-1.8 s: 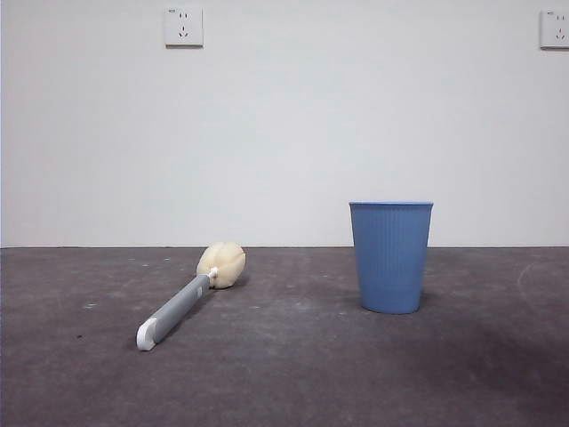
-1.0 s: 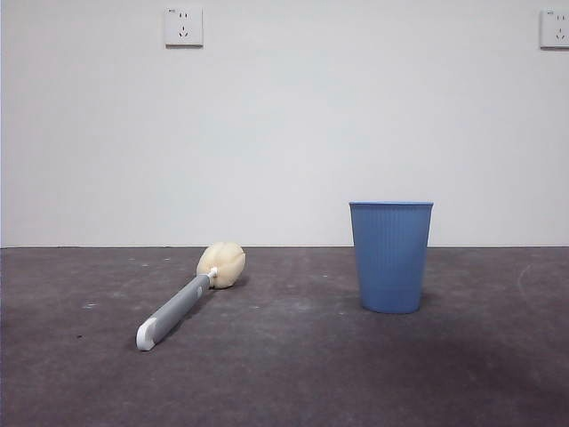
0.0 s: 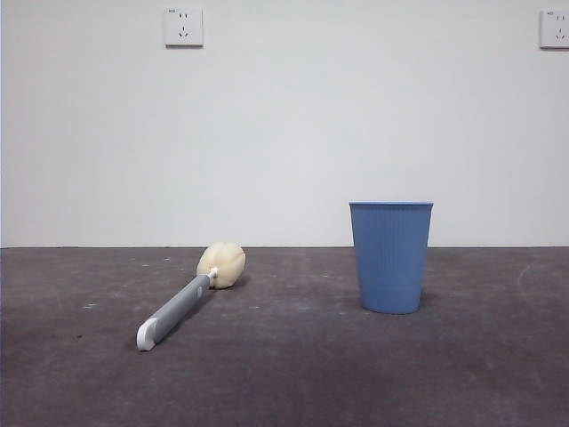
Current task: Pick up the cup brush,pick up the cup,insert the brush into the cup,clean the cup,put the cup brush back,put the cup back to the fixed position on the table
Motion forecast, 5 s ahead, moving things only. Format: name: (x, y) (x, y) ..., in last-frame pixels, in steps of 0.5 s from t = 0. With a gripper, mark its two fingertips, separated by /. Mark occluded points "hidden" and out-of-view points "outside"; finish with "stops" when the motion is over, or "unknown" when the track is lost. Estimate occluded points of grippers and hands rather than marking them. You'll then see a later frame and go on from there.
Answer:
cup brush with grey handle and cream sponge head: (192, 293) (192, 293) (192, 293) (192, 293) (192, 293) (195, 294) (196, 273) (149, 141) (111, 79) (101, 85) (96, 89)
left gripper: outside outside outside (0, 98)/(48, 77) (97, 253)/(175, 243) (130, 302)/(182, 305) (140, 296)/(162, 309) (79, 165)/(98, 171) (18, 104)/(34, 104) (2, 107)/(10, 108) (0, 109)/(4, 110)
right gripper: outside outside outside outside outside outside outside (419, 86)/(500, 142) (388, 163)/(474, 195) (359, 240)/(442, 249) (353, 253)/(424, 259)

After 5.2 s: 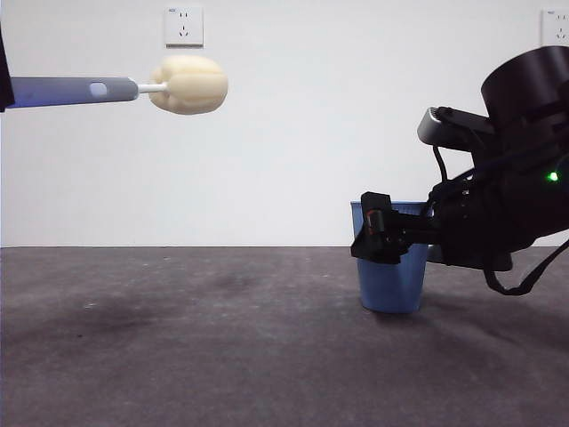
cup brush with grey handle and cream sponge head: (94, 89) (96, 89) (117, 105) (147, 156) (182, 181) (218, 210) (214, 211) (198, 213) (207, 210) (224, 203) (218, 202)
blue ribbed plastic cup: (391, 255) (393, 252) (399, 197) (458, 204) (439, 181) (400, 205) (398, 207) (452, 211) (438, 209) (393, 201) (395, 192)
left gripper: (0, 109)/(4, 110) (0, 110)/(5, 111) (0, 124)/(2, 125) outside (0, 195)/(0, 199) (92, 224)/(87, 231) (92, 226)/(85, 233) (60, 227)/(51, 233) (76, 222)/(70, 229) (105, 215)/(100, 221) (96, 218)/(91, 225)
right gripper: (352, 253)/(418, 258) (357, 253)/(413, 257) (366, 211)/(417, 203) (445, 246)/(448, 219) (447, 237)/(422, 201) (423, 269)/(395, 224) (422, 269)/(393, 226) (469, 265)/(438, 228) (454, 265)/(427, 227) (410, 264)/(388, 222) (408, 253)/(390, 213)

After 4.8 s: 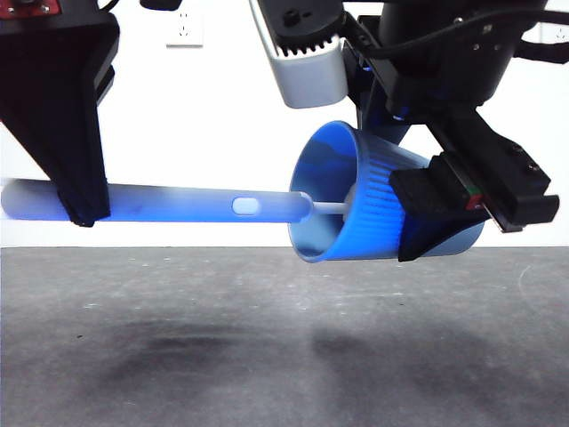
cup brush with grey handle and cream sponge head: (218, 205) (218, 196) (217, 152) (196, 144) (180, 238) (186, 286) stops
blue ribbed plastic cup: (383, 197) (416, 183) (483, 103) (503, 47) (478, 20) (477, 30) (470, 44) (424, 149) (385, 238) (383, 248) (389, 254)
left gripper: (92, 219)/(85, 226) (103, 216)/(100, 222) (99, 207)/(105, 214) (131, 181)/(150, 190) (133, 278)/(155, 286) (139, 314)/(160, 322) (126, 303)/(175, 298) (58, 164)/(105, 148) (10, 58)/(55, 33) stops
right gripper: (403, 261)/(378, 218) (418, 238)/(412, 202) (468, 150)/(475, 127) (470, 73)/(508, 58) (429, 7)/(500, 16) (429, 14)/(500, 24) (422, 30)/(494, 39) (384, 146)/(447, 152) (351, 245)/(407, 248) (349, 254)/(406, 255) (371, 246)/(444, 247)

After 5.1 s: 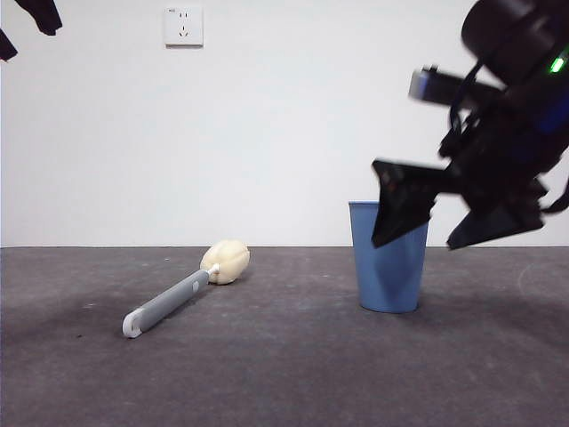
left gripper: (8, 60)/(52, 35) (1, 62)/(35, 39) (0, 72)/(16, 50) (0, 78)/(4, 57) outside outside outside outside outside outside outside
right gripper: (374, 245)/(449, 246) (480, 139)/(554, 185) (510, 137)/(563, 185) (528, 135)/(567, 185) (528, 135)/(567, 185) (528, 135)/(567, 185) (528, 135)/(567, 185) (528, 135)/(567, 185) (523, 125)/(567, 175) outside outside

